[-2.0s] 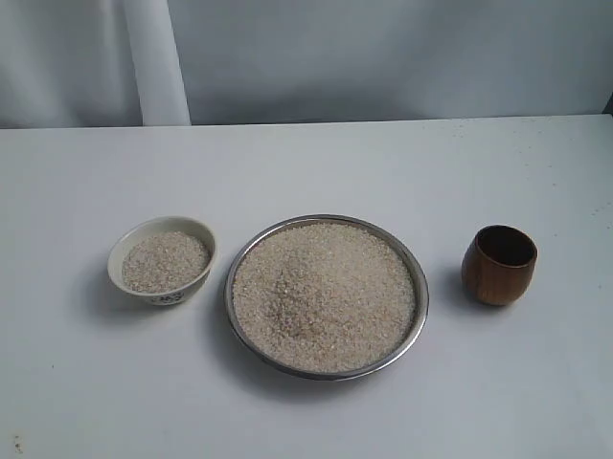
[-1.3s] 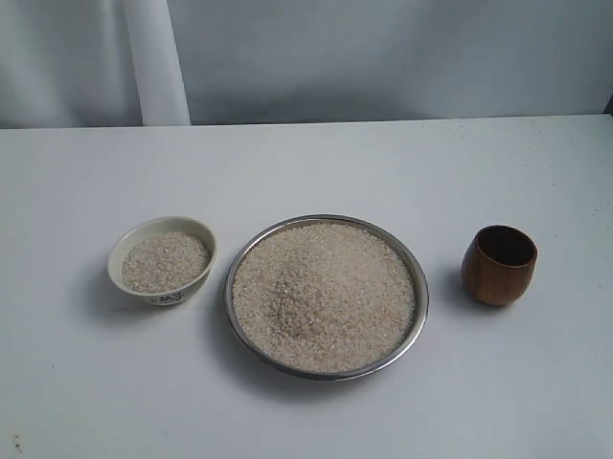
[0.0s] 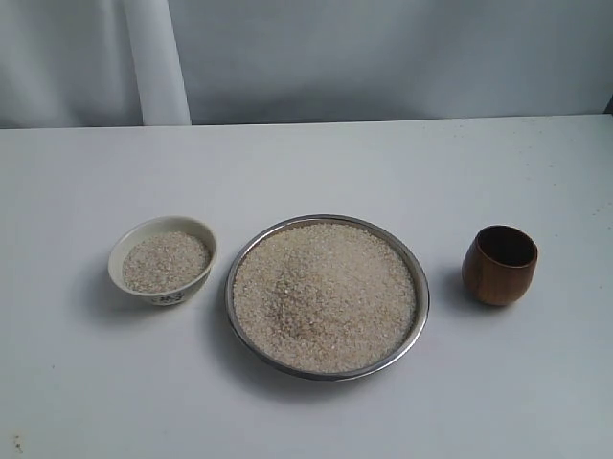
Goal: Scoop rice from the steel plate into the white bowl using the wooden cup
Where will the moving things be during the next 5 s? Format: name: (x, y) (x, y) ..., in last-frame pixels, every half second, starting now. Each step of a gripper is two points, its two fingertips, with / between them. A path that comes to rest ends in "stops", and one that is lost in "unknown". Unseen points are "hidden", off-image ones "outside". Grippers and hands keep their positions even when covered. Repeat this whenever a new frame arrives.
robot's right gripper: outside outside outside (569, 64)/outside (505, 182)/(602, 156) (489, 260)/(578, 232) (477, 282)/(559, 259) (459, 280)/(534, 258) (454, 279)/(526, 257) (456, 272)/(529, 253) (459, 277)/(532, 259)

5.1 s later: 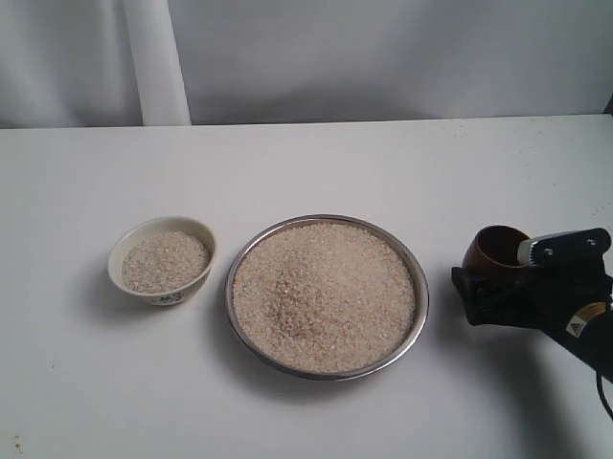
wooden cup: (499, 265) (499, 263) (500, 258) (497, 254) (493, 251) (491, 242) (484, 181) (444, 117) (455, 156) (426, 202) (369, 263)
robot's right gripper: (458, 274)/(531, 257) (453, 274)/(525, 257) (460, 266)/(520, 252) (451, 261)/(508, 244) (454, 262)/(504, 247) (445, 267)/(494, 248) (450, 194)/(503, 173) (365, 136)/(418, 101) (409, 135)/(460, 81) (442, 219)/(451, 149) (428, 269)/(412, 204)

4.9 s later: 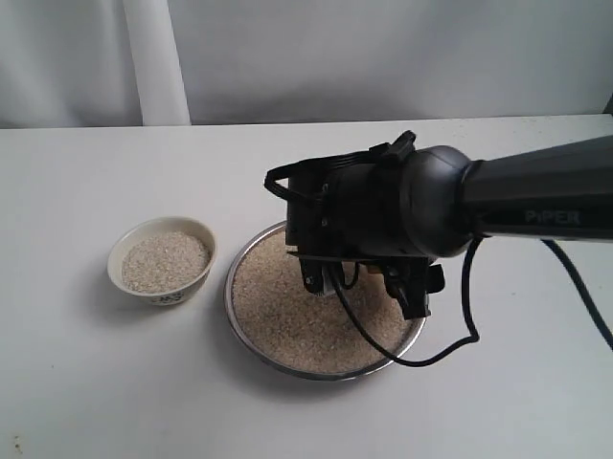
wooden cup: (369, 263) hidden hidden (359, 277) hidden (347, 275) (331, 265) (316, 212) (238, 145) hidden (187, 203)
robot's right gripper: (430, 266)/(414, 200) (420, 286)/(402, 224) (387, 297)/(375, 235) (371, 305)/(362, 244) (357, 309)/(359, 249) (344, 309)/(354, 250) (329, 309)/(353, 255) (303, 243)/(338, 190) (233, 160)/(274, 101) (197, 222)/(209, 159) (218, 225)/(200, 165)

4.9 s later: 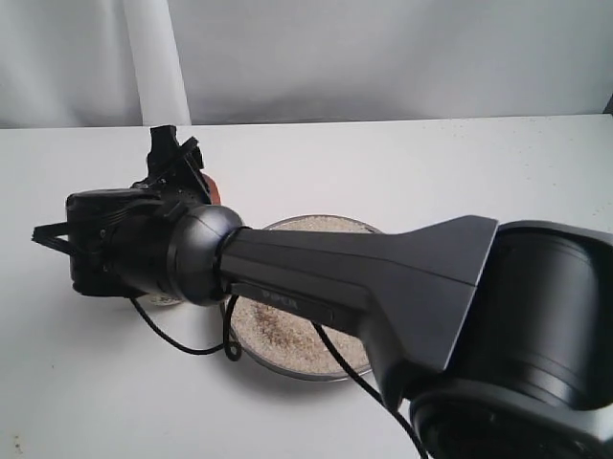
wooden cup: (184, 205) (199, 197) (190, 188) (181, 173) (180, 169) (182, 175) (201, 145) (239, 184) (357, 191) (391, 211) hidden
robot's right gripper: (208, 228)/(196, 167) (230, 210)/(197, 157) (227, 197)/(186, 148) (217, 172)/(167, 127) (215, 164)/(165, 119) (215, 183)/(173, 131) (226, 203)/(229, 133) (246, 222)/(271, 165) (356, 239)/(379, 184) (407, 240)/(410, 177) (406, 239)/(390, 181)

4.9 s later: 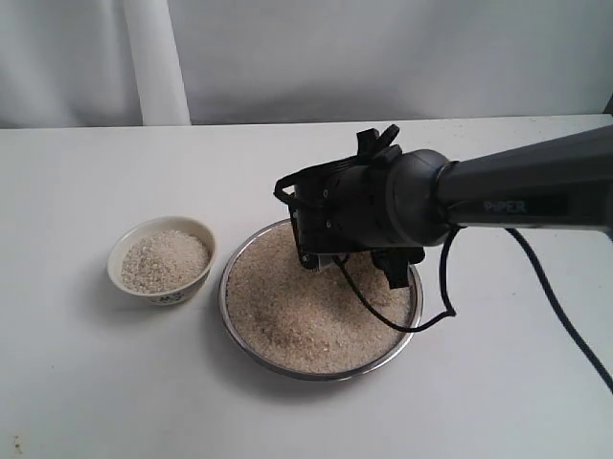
wooden cup: hidden hidden hidden hidden hidden hidden (321, 282) (326, 262) (308, 189) hidden hidden
robot's right gripper: (408, 234)/(393, 175) (392, 252)/(374, 195) (379, 266)/(362, 210) (366, 284)/(354, 227) (358, 296)/(348, 238) (339, 305)/(338, 245) (322, 315)/(326, 254) (321, 306)/(338, 249) (293, 221)/(330, 169) (222, 170)/(256, 112) (209, 225)/(204, 164)

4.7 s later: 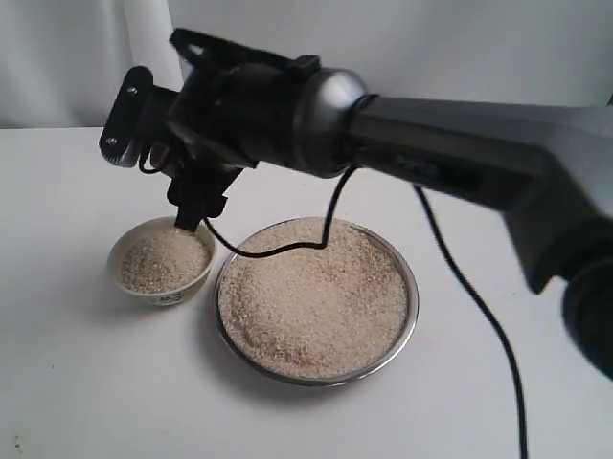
wooden cup: hidden hidden hidden (185, 194) (170, 180) (176, 171) (179, 170) hidden (267, 175) (338, 222) (352, 222)
robot's right gripper: (203, 192)/(227, 133) (224, 222)/(202, 165) (241, 201)/(208, 148) (220, 206)/(178, 156) (217, 194)/(172, 144) (214, 178)/(165, 126) (211, 181)/(162, 130) (220, 194)/(193, 129) (269, 214)/(281, 150) (365, 255)/(355, 193) (390, 246)/(368, 190)

